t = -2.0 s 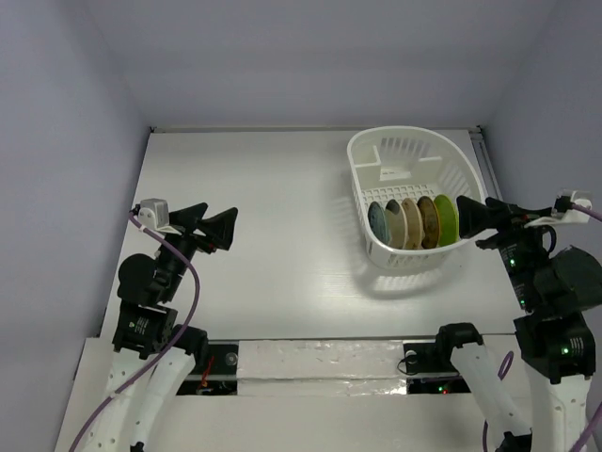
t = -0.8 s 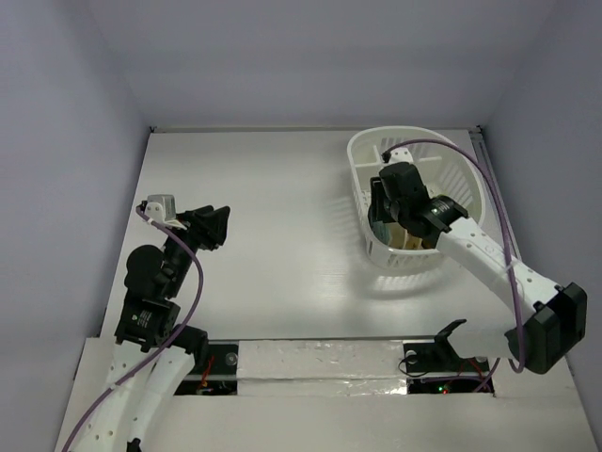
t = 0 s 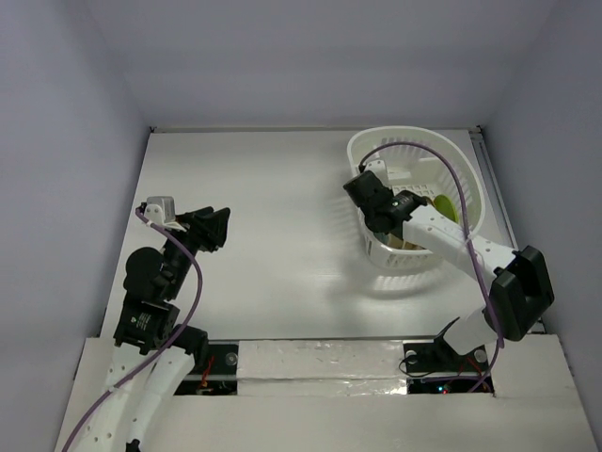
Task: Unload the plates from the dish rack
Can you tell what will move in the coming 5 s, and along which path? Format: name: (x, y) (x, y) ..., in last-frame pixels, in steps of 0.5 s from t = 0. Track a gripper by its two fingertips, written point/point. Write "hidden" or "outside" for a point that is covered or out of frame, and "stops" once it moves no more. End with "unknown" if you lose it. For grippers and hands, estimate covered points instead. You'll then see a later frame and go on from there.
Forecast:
blue patterned plate: (378, 223) (376, 215) (357, 182) (305, 188) (284, 218) (273, 235) stops
cream plate with dark patch: (396, 224) (391, 224) (391, 224) (391, 224) (391, 224) (391, 224) (391, 224) (391, 224) (391, 224) (393, 223) (385, 217)
right gripper: (373, 220)/(383, 218) (373, 215)/(378, 214) (361, 186)/(365, 184) (323, 190)/(324, 184) (303, 218)/(303, 212) (303, 233)/(303, 224) (359, 219)/(370, 217) (383, 216)/(396, 215) (384, 217)/(395, 216) (388, 214)/(395, 213) (384, 209)/(388, 207)

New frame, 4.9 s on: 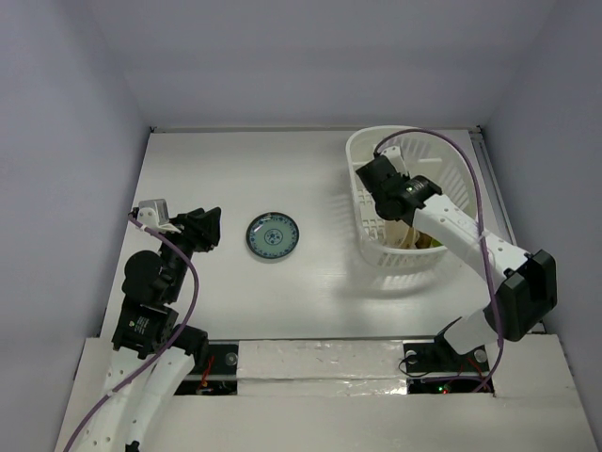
cream plate with dark patch: (395, 221) (347, 199) (287, 207) (267, 230) (268, 234) stops
right gripper: (389, 212)/(395, 211) (361, 197)/(362, 193) (310, 204)/(309, 198) (290, 224)/(289, 218) (291, 231)/(290, 224) (310, 227)/(308, 218) (382, 209)/(395, 208) (398, 217)/(413, 216) (400, 219)/(410, 218) (403, 217)/(409, 216) (401, 213)/(407, 212)

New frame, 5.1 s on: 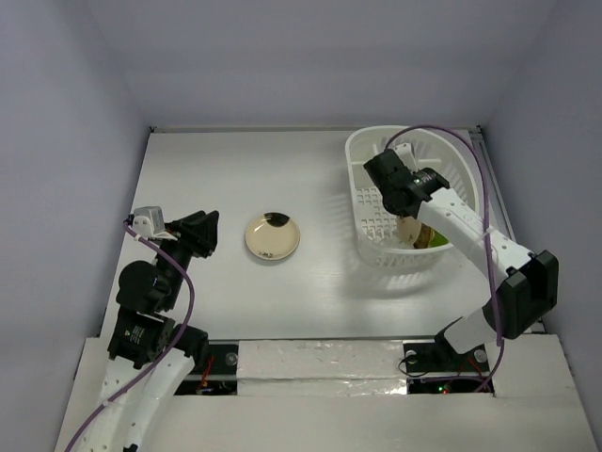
beige floral plate: (407, 218) (393, 184) (287, 211) (274, 229) (273, 235) stops
amber plate with brown rim: (422, 223) (422, 223) (422, 223) (422, 223) (422, 223) (422, 223) (422, 223) (422, 223) (421, 223) (416, 218) (400, 197)
right gripper: (401, 212)/(406, 211) (403, 189)/(408, 187) (311, 205)/(310, 199) (297, 224)/(296, 218) (292, 234)/(291, 217) (383, 207)/(399, 205) (410, 216)/(426, 214) (413, 221)/(425, 220) (414, 221)/(422, 220) (410, 214)/(417, 213) (400, 194)/(405, 192)

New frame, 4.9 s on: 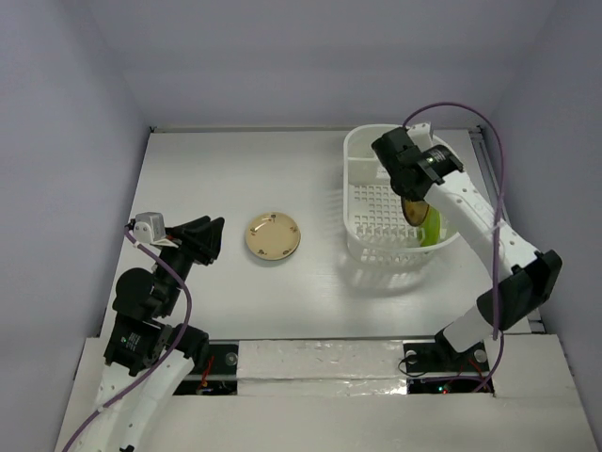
amber plate with brown rim: (414, 199) (314, 185) (266, 220) (266, 233) (277, 226) (277, 226) (275, 232) stops
right gripper: (410, 195)/(416, 194) (337, 187)/(338, 181) (289, 218)/(289, 212) (289, 231)/(289, 226) (300, 229)/(300, 223) (302, 229)/(302, 222) (293, 234)/(295, 218) (325, 215)/(325, 197) (405, 206)/(419, 205) (419, 219)/(433, 218) (422, 215)/(429, 215)

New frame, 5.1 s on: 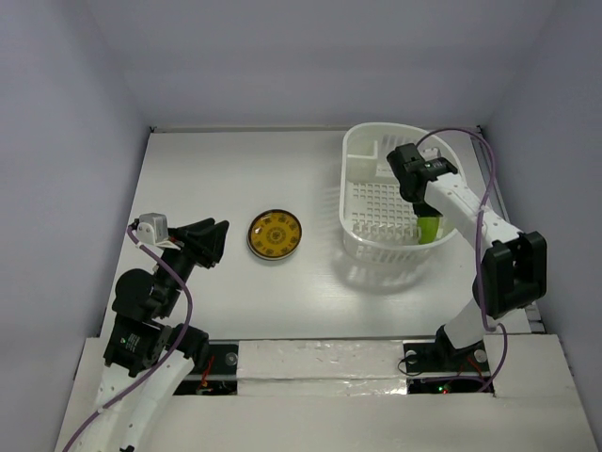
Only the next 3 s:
lime green plate: (428, 219) (434, 193) (337, 163) (267, 211) (269, 228) (273, 232) (275, 234)
right gripper: (422, 215)/(429, 215) (428, 190)/(434, 189) (360, 172)/(360, 165) (289, 210)/(290, 203) (289, 226)/(289, 220) (284, 233)/(283, 207) (324, 224)/(312, 199)

